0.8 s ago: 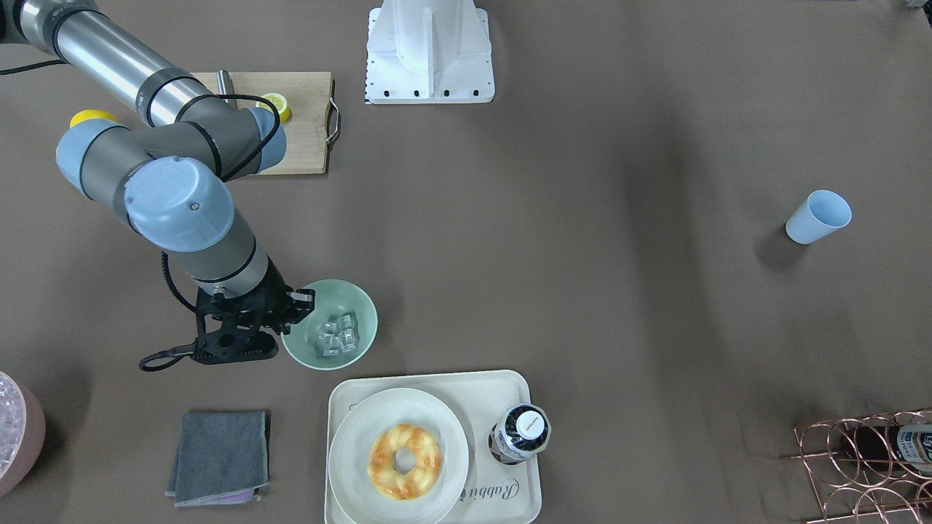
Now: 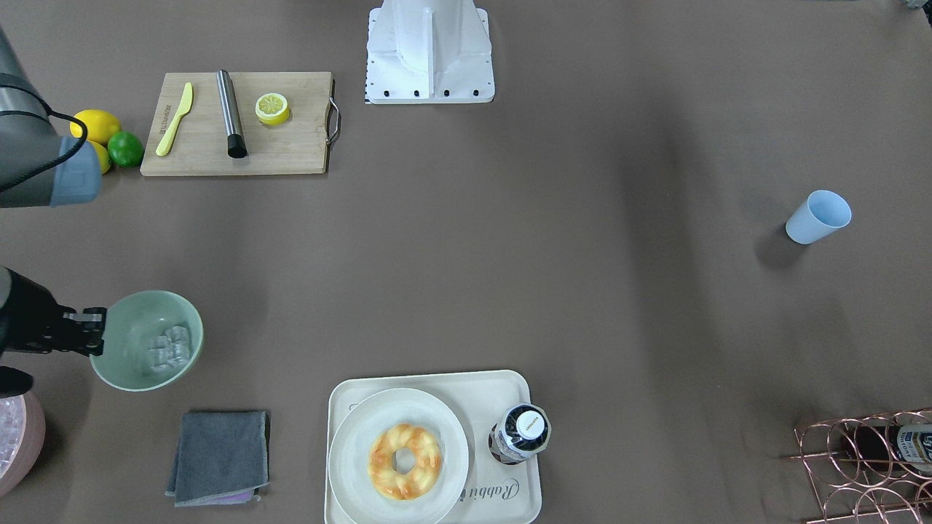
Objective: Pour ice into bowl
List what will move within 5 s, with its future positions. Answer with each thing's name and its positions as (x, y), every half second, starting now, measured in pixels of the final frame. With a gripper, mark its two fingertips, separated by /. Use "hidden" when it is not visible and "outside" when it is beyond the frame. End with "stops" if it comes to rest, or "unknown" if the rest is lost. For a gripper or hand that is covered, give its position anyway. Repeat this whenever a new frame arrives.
green bowl with ice cubes: (147, 341) (93, 312) (38, 283) (0, 263) (0, 263) hidden hidden hidden hidden hidden hidden
robot's right gripper: (104, 349)/(101, 349) outside outside outside outside outside outside outside outside outside outside

